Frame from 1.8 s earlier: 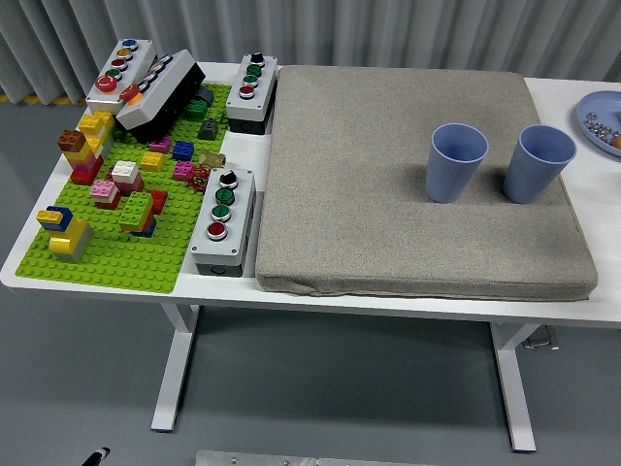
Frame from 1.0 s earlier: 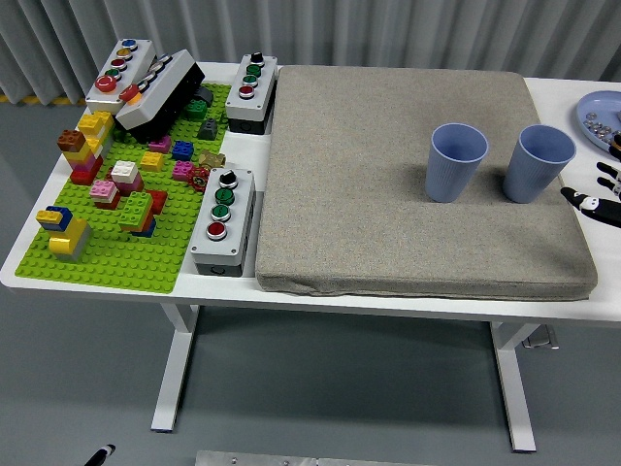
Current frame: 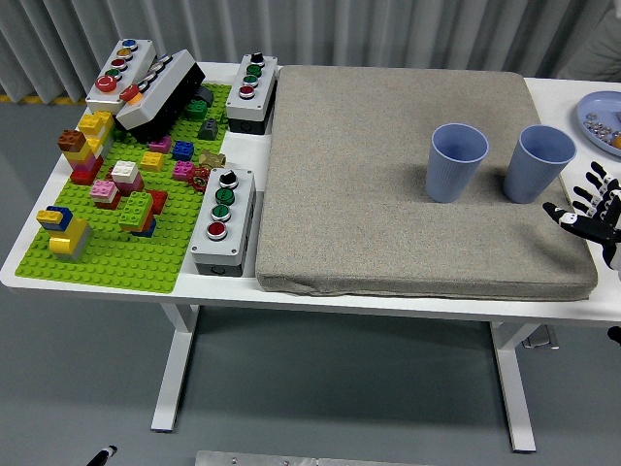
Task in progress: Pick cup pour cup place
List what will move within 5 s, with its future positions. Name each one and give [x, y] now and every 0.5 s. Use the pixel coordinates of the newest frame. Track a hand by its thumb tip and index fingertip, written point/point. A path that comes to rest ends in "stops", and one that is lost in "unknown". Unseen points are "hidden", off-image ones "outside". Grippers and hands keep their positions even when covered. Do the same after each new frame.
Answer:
right robot hand: [544, 206]/[593, 164] [541, 199]/[588, 158] [538, 192]/[584, 151] [534, 186]/[580, 145] [532, 182]/[577, 142] [529, 178]/[574, 138] [526, 174]/[572, 134] [525, 169]/[570, 130] [520, 169]/[564, 132] [514, 170]/[557, 135] [515, 169]/[558, 137]
left robot hand: [115, 449]/[116, 464] [115, 446]/[117, 464] [117, 443]/[119, 464] [118, 441]/[120, 463] [119, 439]/[121, 461] [120, 437]/[122, 459] [122, 434]/[124, 456] [126, 428]/[128, 449] stops

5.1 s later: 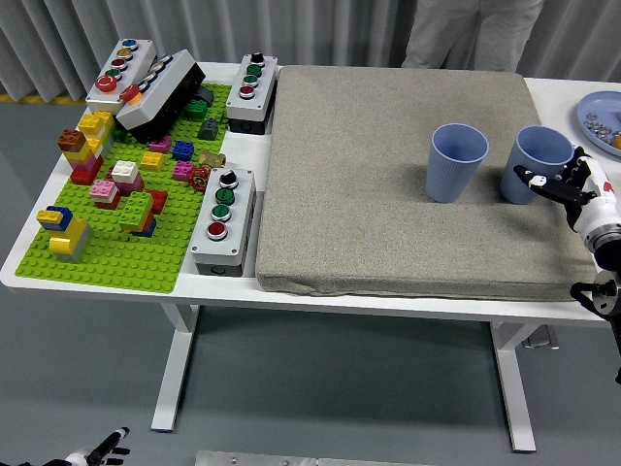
blue plastic cup: [535, 164] [534, 160] [535, 131] [530, 125] [521, 121] [516, 119] [516, 117] [515, 113] [514, 113] [509, 110] [504, 109]
right robot hand: [516, 169]/[558, 137] [514, 165]/[557, 133] [512, 141]/[556, 106] [506, 141]/[549, 99] [500, 141]/[536, 93] [494, 144]/[525, 88] [496, 144]/[520, 83] [498, 141]/[514, 78] [497, 142]/[509, 77] [492, 141]/[501, 74] [488, 140]/[495, 73]

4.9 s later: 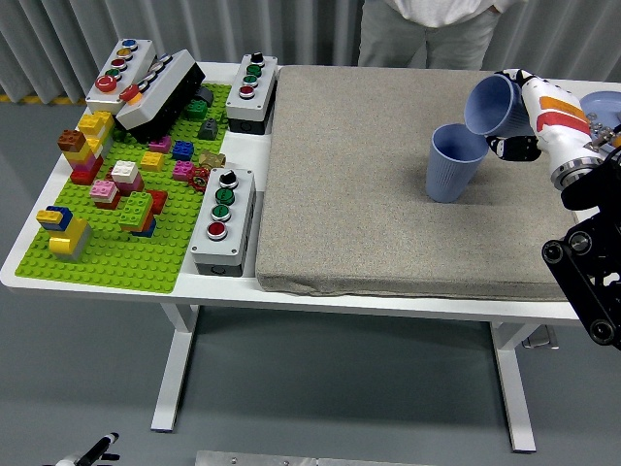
right robot hand: [488, 140]/[496, 73] [487, 141]/[491, 75] [488, 143]/[489, 76] [489, 146]/[487, 80] [492, 143]/[488, 79] [491, 142]/[487, 78] [490, 143]/[484, 79] [491, 140]/[484, 76] [494, 137]/[485, 72] stops

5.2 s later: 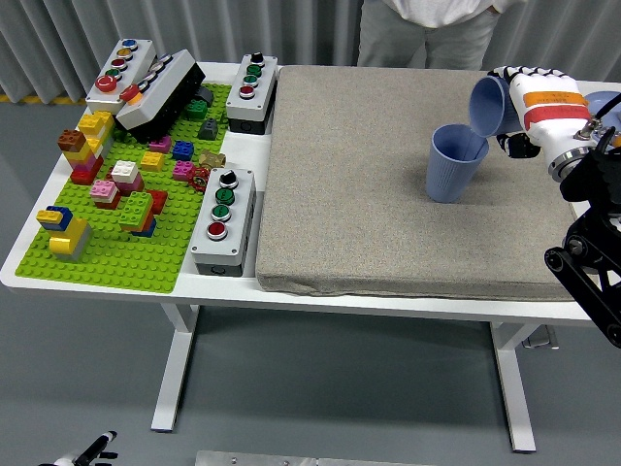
blue plastic cup: [509, 106] [509, 103] [520, 88] [533, 85] [545, 107] [546, 138] [540, 152] [536, 160] [537, 165] stops
right robot hand: [498, 136]/[488, 73] [498, 134]/[492, 70] [499, 116]/[523, 55] [507, 103]/[552, 56] [520, 117]/[569, 82] [521, 146]/[569, 113] [516, 158]/[563, 126] [512, 166]/[558, 133] [513, 171]/[559, 137] stops

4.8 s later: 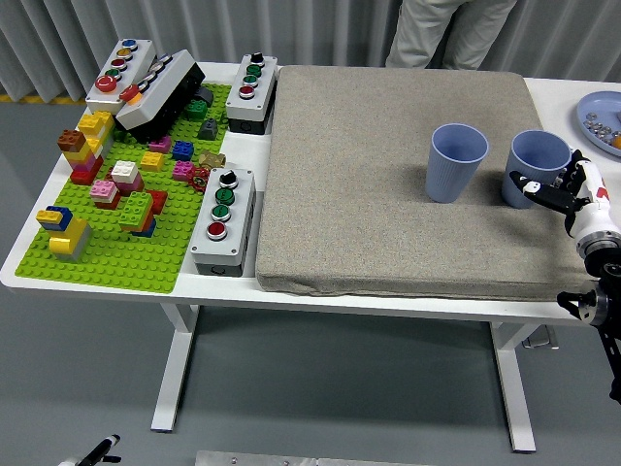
right robot hand: [511, 175]/[557, 141] [512, 175]/[559, 139] [511, 174]/[555, 135] [511, 173]/[554, 133] [513, 173]/[557, 132] [513, 174]/[558, 132] [516, 178]/[560, 135] [526, 184]/[570, 141] [546, 163]/[593, 117] [581, 116]/[613, 75] outside

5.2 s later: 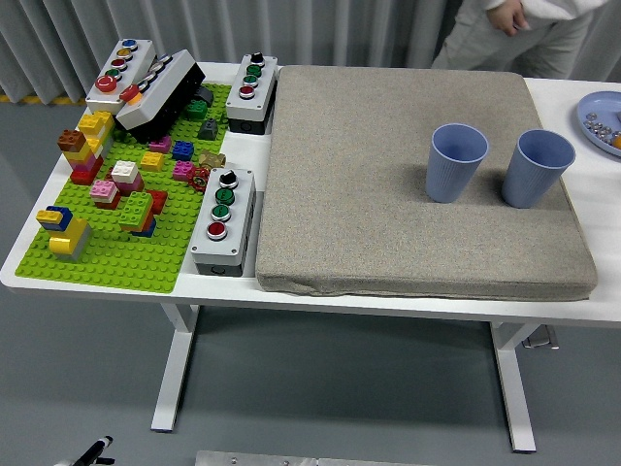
left robot hand: [111, 439]/[114, 461] [112, 440]/[115, 462] [112, 439]/[115, 461] [112, 439]/[115, 461] [109, 443]/[112, 464] [107, 446]/[110, 464] stops

